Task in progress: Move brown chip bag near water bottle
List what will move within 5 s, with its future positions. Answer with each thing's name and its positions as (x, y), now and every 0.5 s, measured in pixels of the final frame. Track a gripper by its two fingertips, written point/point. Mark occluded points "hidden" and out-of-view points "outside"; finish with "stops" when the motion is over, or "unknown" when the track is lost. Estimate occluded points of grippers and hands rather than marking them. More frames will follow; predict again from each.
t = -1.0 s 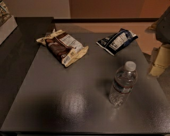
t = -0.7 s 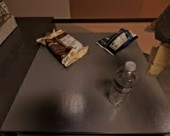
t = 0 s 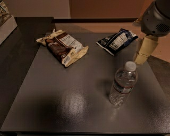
brown chip bag: (63, 48) (63, 48) (63, 48) (63, 48) (63, 48) (63, 48) (63, 48) (63, 47) (63, 47) (65, 45) (71, 41)
robot gripper: (135, 65)/(133, 24) (121, 61)/(121, 23) (106, 60)/(108, 25) (93, 61)/(98, 30) (84, 61)/(90, 33) (78, 60)/(84, 35) (72, 59)/(78, 37) (69, 60)/(75, 42) (70, 61)/(74, 49) (71, 58)/(74, 49) (76, 53)/(77, 45)

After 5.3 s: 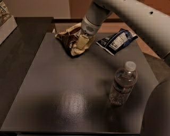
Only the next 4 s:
brown chip bag: (75, 39) (78, 39) (82, 41) (86, 44) (89, 46) (91, 48) (94, 52) (95, 57) (96, 59)
robot gripper: (78, 49)/(79, 42) (86, 49)/(84, 41) (93, 49)/(89, 40) (101, 50)/(95, 41) (105, 52)/(100, 42) (109, 54)/(103, 44) (112, 58)/(106, 48) (113, 64)/(107, 53) (114, 67)/(108, 56)

